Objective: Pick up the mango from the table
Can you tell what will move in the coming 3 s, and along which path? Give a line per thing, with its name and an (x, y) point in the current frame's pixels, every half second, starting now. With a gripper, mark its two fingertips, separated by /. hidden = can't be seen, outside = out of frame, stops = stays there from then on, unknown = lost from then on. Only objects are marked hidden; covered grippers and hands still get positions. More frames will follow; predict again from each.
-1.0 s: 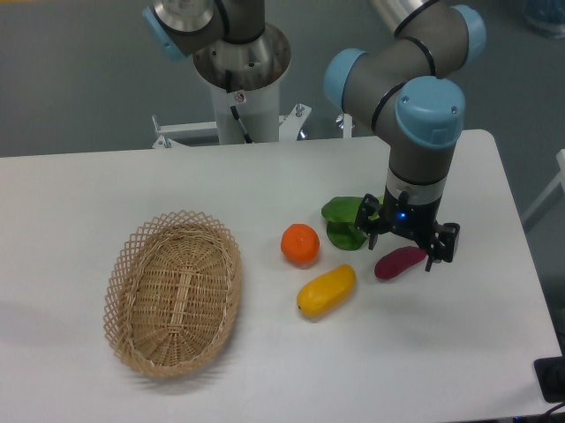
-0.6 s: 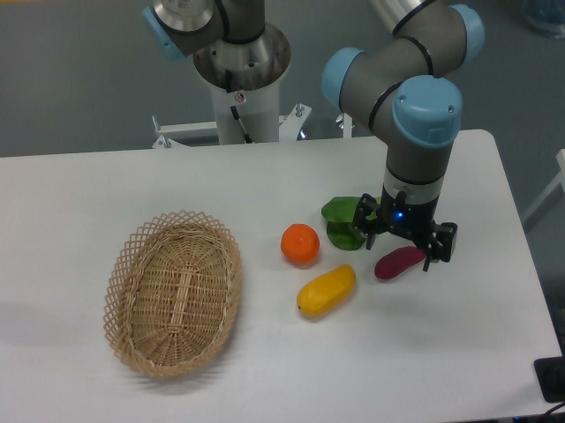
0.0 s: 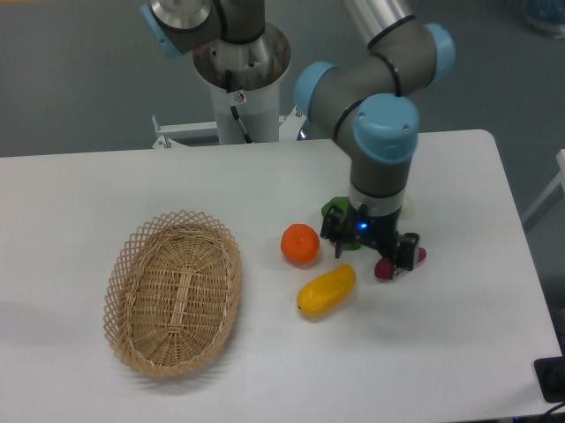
yellow mango: (327, 291) (327, 291) (327, 291) (327, 291) (327, 291) (329, 294) (339, 305)
gripper: (383, 272)/(335, 253) (345, 284)/(302, 264) (333, 292)/(293, 271) (335, 295)/(296, 274) (332, 301)/(301, 285) (332, 303)/(311, 293) (342, 310)/(316, 302)

